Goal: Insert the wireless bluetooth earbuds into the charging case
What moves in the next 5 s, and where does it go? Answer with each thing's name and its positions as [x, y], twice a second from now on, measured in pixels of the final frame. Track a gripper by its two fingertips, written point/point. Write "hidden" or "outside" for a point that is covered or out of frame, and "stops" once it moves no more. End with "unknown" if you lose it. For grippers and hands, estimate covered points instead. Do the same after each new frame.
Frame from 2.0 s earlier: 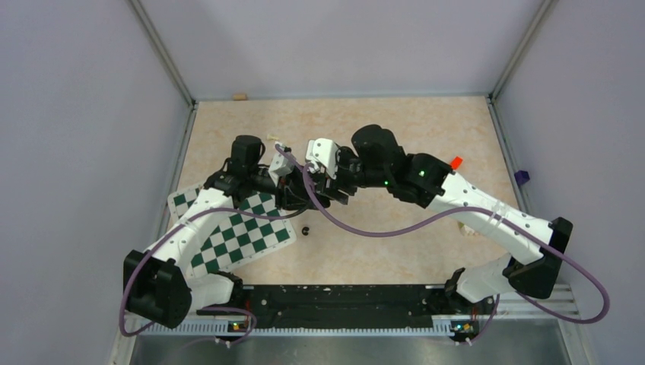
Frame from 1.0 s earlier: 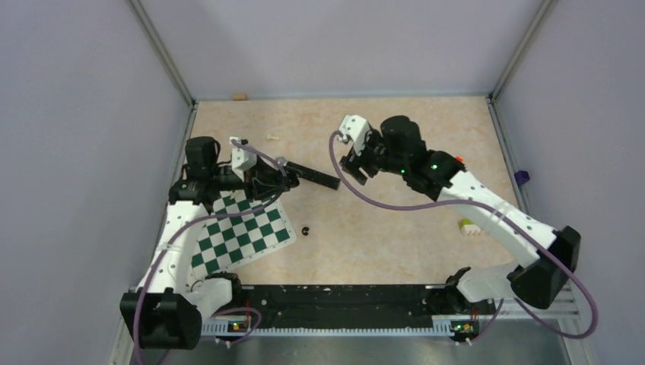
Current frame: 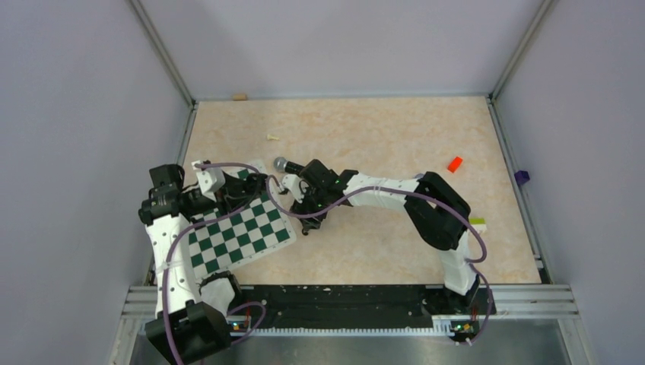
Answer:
black charging case: [259, 182] [261, 182] [263, 184] [264, 188] [265, 191] [265, 191] [268, 193] stops
black earbud: [305, 231] [305, 231] [317, 219] [349, 202] [368, 206] [369, 205] [352, 194] hidden hidden hidden hidden
robot's right gripper: [305, 228]/[309, 215] [306, 230]/[308, 223] [314, 225]/[315, 223] [352, 199]/[352, 196] [370, 203]/[370, 200] [370, 202]/[371, 187] [365, 192]/[372, 169] [353, 185]/[362, 168] [339, 190]/[351, 174] [341, 191]/[353, 175] [349, 188]/[360, 171]

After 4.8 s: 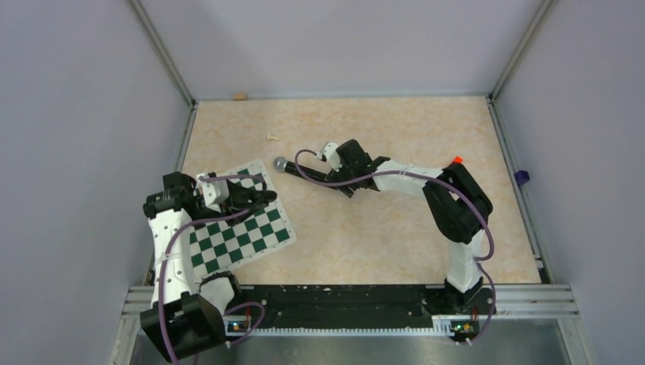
black charging case: [270, 197] [273, 198] [276, 199] [282, 200] [291, 200] [299, 201] [301, 200] [301, 199] [296, 195] [289, 192] [288, 192]
robot's left gripper: [266, 194]/[268, 202] [266, 194]/[268, 202] [267, 194]/[269, 203] [289, 197]/[289, 205] [296, 200]/[295, 207] [297, 200]/[296, 208] [298, 200]/[297, 207] [298, 201]/[297, 209] [292, 197]/[291, 205] [284, 194]/[284, 202] [284, 194]/[284, 202]
robot's right gripper: [345, 188]/[357, 171] [357, 183]/[369, 166] [356, 176]/[369, 158] [326, 166]/[337, 137] [305, 207]/[309, 179] [298, 207]/[307, 181] [303, 197]/[313, 174] [305, 182]/[315, 156] [332, 180]/[345, 157] [354, 200]/[356, 188] [353, 196]/[353, 186]

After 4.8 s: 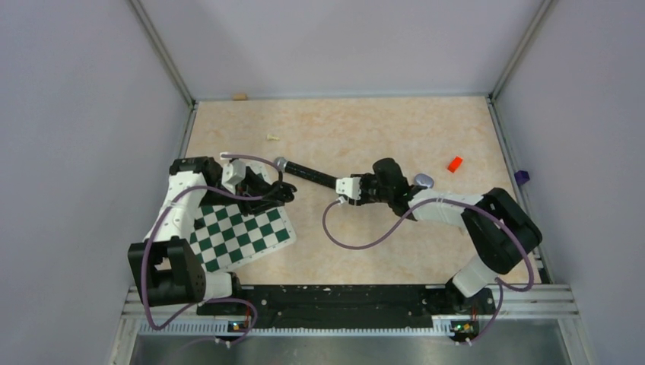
black charging case: [288, 192] [288, 192] [288, 192] [288, 192] [288, 192] [288, 192] [288, 192] [290, 194] [305, 194] [323, 195] [333, 195]
black earbud: hidden hidden hidden hidden hidden hidden [351, 179] [349, 166] [352, 175] [347, 189] [341, 199]
robot's left gripper: [284, 194]/[284, 202] [284, 194]/[284, 202] [283, 194]/[284, 202] [283, 194]/[284, 202] [283, 194]/[283, 202] [283, 194]/[283, 202] [283, 194]/[283, 202] [287, 197]/[286, 205] [299, 194]/[297, 202] [317, 194]/[316, 201] [327, 195]/[327, 202]
robot's right gripper: [354, 191]/[355, 180] [350, 195]/[350, 185] [348, 188]/[347, 182] [348, 184]/[348, 178] [348, 182]/[348, 175] [355, 180]/[355, 177] [355, 180]/[355, 178] [353, 168]/[353, 167] [357, 176]/[357, 174] [349, 193]/[349, 191] [342, 200]/[342, 199]

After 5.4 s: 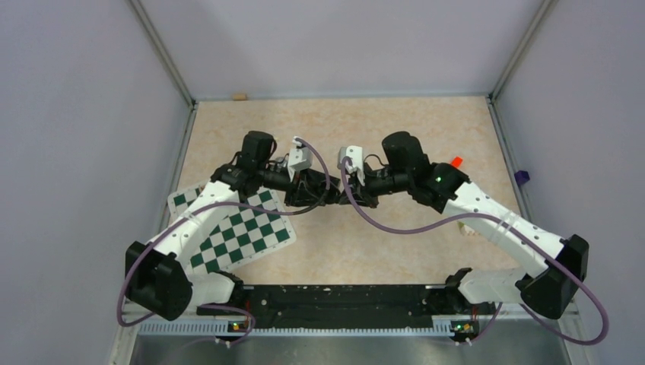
black charging case: [333, 195] [331, 195] [331, 195] [330, 195] [330, 195] [330, 200] [331, 200] [330, 200] [329, 200] [333, 201] [355, 207]
robot's left gripper: [327, 196]/[326, 203] [327, 195]/[326, 202] [326, 195]/[326, 203] [326, 195]/[326, 202] [326, 195]/[326, 202] [326, 200]/[324, 208] [326, 200]/[324, 208] [326, 201]/[324, 208] [326, 200]/[324, 208] [329, 200]/[329, 206] [351, 208]/[351, 214]
robot's right gripper: [338, 201]/[338, 200] [337, 201]/[337, 199] [336, 197]/[336, 196] [334, 199]/[334, 197] [338, 195]/[340, 182] [344, 187]/[348, 174] [340, 195]/[343, 181] [338, 203]/[339, 189] [351, 170]/[372, 139] [395, 131]/[431, 115] [421, 123]/[460, 114]

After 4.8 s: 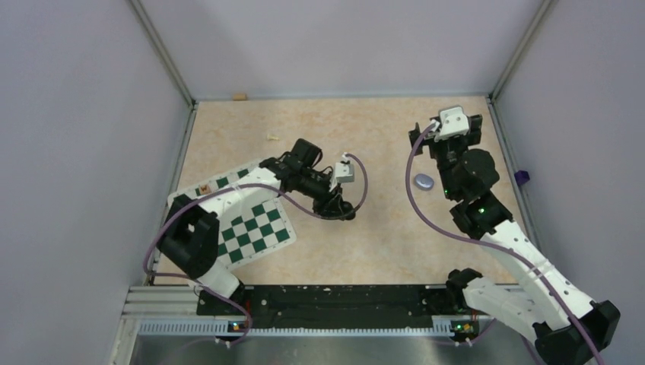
black charging case: [348, 212] [369, 198] [376, 193] stops
robot's left gripper: [345, 212]/[345, 218] [365, 199]/[366, 204] [372, 196]/[375, 198] [369, 193]/[374, 194] [364, 185]/[380, 192] [311, 126]/[329, 140] [240, 138]/[269, 148] [208, 164]/[241, 168] [211, 164]/[243, 168] [207, 163]/[240, 165] [203, 162]/[237, 163]
robot's right gripper: [419, 122]/[459, 112] [425, 123]/[464, 114] [426, 124]/[465, 116] [427, 123]/[467, 115] [429, 123]/[468, 115] [418, 132]/[456, 118] [433, 142]/[473, 130] [436, 162]/[475, 149] [441, 157]/[482, 147] stops

